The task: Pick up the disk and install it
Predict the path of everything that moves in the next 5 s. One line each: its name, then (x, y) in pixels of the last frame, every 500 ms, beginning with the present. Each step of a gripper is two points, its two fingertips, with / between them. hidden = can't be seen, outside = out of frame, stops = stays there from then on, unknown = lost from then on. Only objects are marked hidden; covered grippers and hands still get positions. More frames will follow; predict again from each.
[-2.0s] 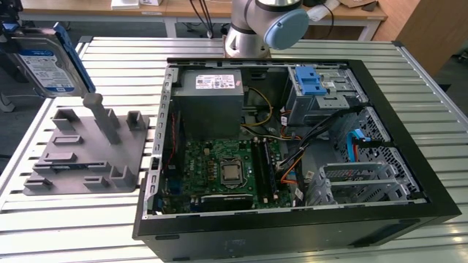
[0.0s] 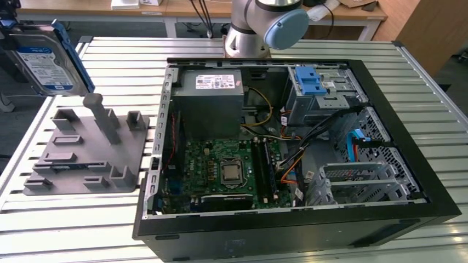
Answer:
hard disk in blue caddy: (49, 59) (48, 58) (48, 57) (47, 56) (47, 55) (46, 54) (46, 53) (45, 52) stops
gripper: (22, 42)/(14, 51) (22, 41)/(14, 50) (21, 40)/(13, 49) (20, 39)/(12, 48) (19, 38)/(11, 47) (18, 36)/(10, 45) (17, 35)/(9, 44) (17, 34)/(8, 43) (16, 33)/(8, 42) stops

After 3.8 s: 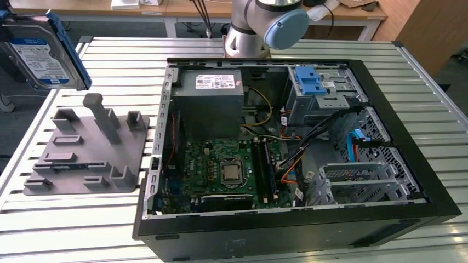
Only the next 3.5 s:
gripper: (16, 34)/(8, 42) (16, 33)/(7, 41) (15, 31)/(6, 40) (14, 30)/(6, 39) (13, 29)/(5, 38) (12, 28)/(4, 37) stops

